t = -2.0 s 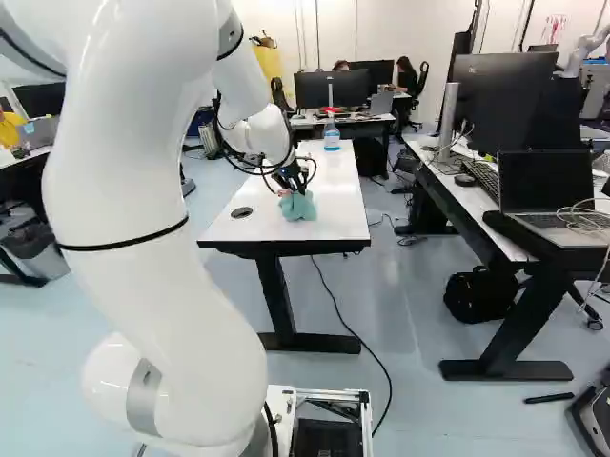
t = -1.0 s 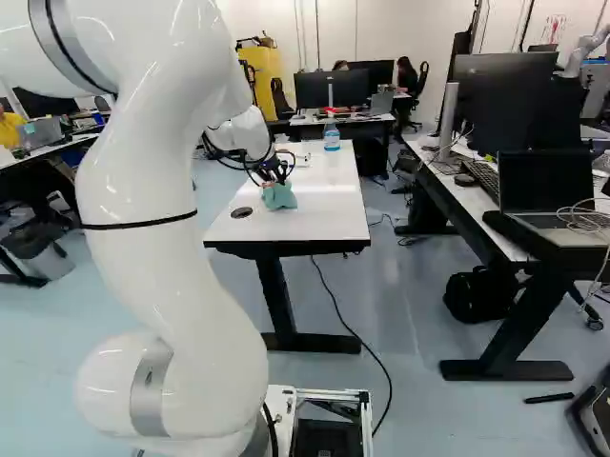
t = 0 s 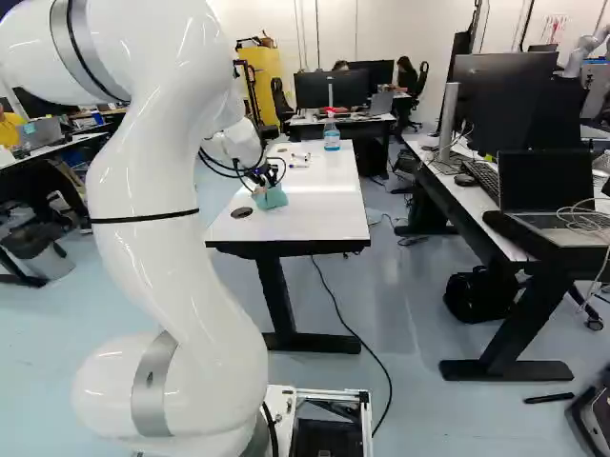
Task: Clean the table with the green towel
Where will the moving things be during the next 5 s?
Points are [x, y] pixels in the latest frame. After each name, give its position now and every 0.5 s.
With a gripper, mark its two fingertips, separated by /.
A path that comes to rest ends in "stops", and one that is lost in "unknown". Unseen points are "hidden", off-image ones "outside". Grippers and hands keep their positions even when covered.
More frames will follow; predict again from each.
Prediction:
robot's right gripper: [271, 188]/[276, 187] [271, 193]/[275, 193] [271, 194]/[275, 194] [271, 196]/[275, 195] [271, 196]/[275, 195] [270, 194]/[274, 193] [259, 195]/[264, 195] [261, 200]/[266, 200] [273, 200]/[278, 199] [278, 195]/[283, 194] [270, 192]/[275, 191]

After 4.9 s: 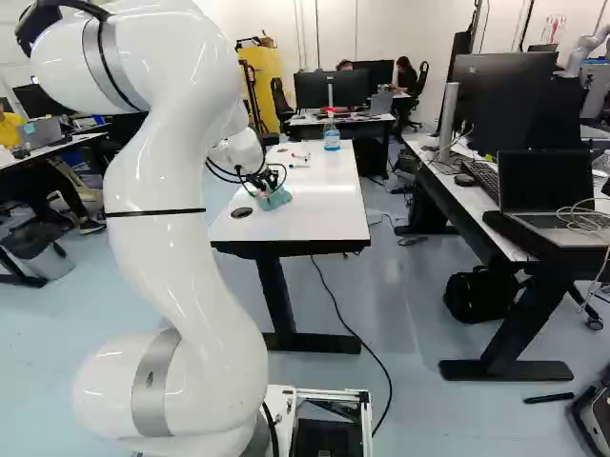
green towel: [274, 199] [267, 200] [262, 201] [269, 203] [277, 201] [277, 197] [277, 198] [273, 202] [267, 210] [261, 218] [262, 210]
robot's right gripper: [272, 192]/[277, 192] [262, 191]/[266, 190] [259, 196]/[263, 195] [269, 197]/[273, 197] [278, 194]/[283, 193] [278, 191]/[282, 190] [277, 192]/[282, 191] [275, 196]/[279, 196] [269, 204]/[274, 203] [264, 212]/[270, 211] [265, 203]/[270, 203]

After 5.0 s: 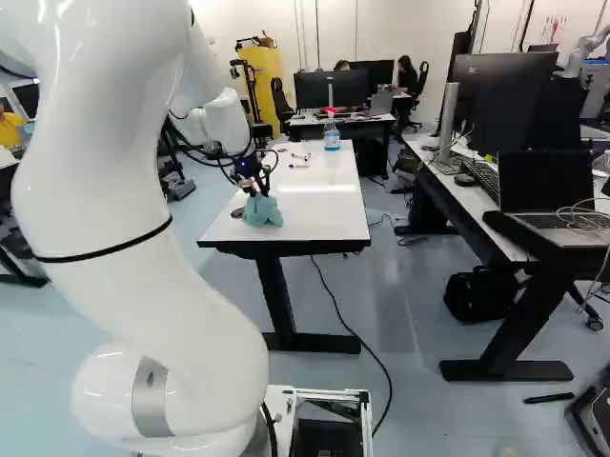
green towel: [262, 210] [262, 202] [262, 194] [262, 186] [262, 194] [266, 194] [267, 199] [267, 201] stops
robot's right gripper: [265, 203]/[270, 203] [262, 189]/[267, 188] [263, 177]/[268, 177] [263, 176]/[268, 175] [263, 183]/[268, 182] [268, 183]/[273, 183] [269, 188]/[274, 187] [270, 189]/[274, 188] [270, 195]/[275, 195] stops

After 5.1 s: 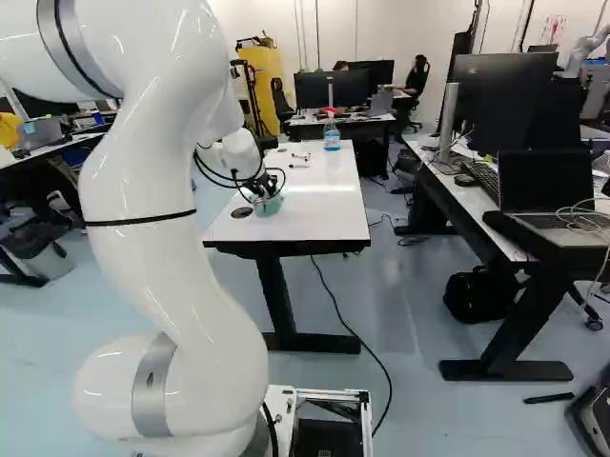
robot's right gripper: [271, 199]/[275, 198] [265, 195]/[270, 195] [256, 198]/[260, 197] [258, 203]/[263, 202] [270, 204]/[275, 203] [278, 199]/[282, 198] [273, 195]/[277, 194] [263, 197]/[267, 196] [265, 201]/[269, 201] [277, 201]/[281, 201] [280, 198]/[285, 197]

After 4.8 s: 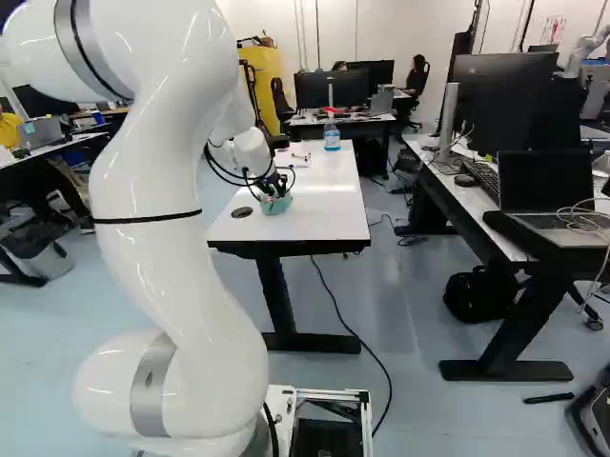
green towel: [275, 203] [275, 202] [275, 203] [274, 208] [270, 214] [269, 212] [279, 211] [293, 211] [307, 211] [322, 210] [333, 208]
robot's right gripper: [280, 198]/[285, 198] [280, 196]/[285, 195] [279, 197]/[283, 197] [277, 202]/[282, 201] [273, 209]/[279, 208] [272, 205]/[278, 204] [281, 205]/[287, 205] [296, 204]/[302, 204] [312, 204]/[317, 204] [327, 203]/[333, 204] [341, 201]/[346, 201]

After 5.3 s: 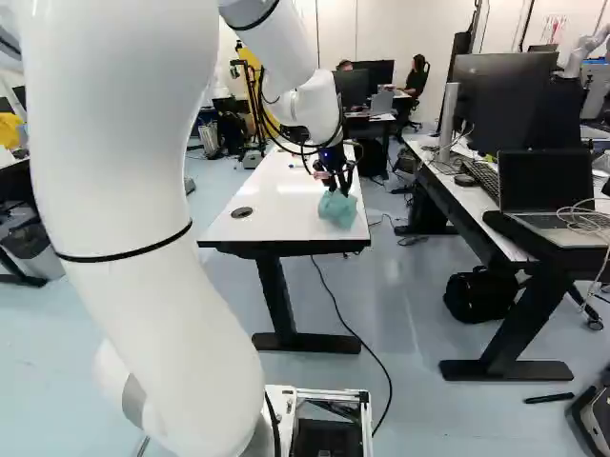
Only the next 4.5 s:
green towel: [337, 208] [338, 222] stops
robot's right gripper: [343, 201]/[348, 201] [331, 197]/[360, 200] [326, 195]/[365, 198] [324, 195]/[363, 199] [318, 197]/[357, 200] [310, 199]/[348, 202] [298, 203]/[336, 205] [285, 208]/[323, 209] [274, 212]/[314, 213] [266, 216]/[307, 217]

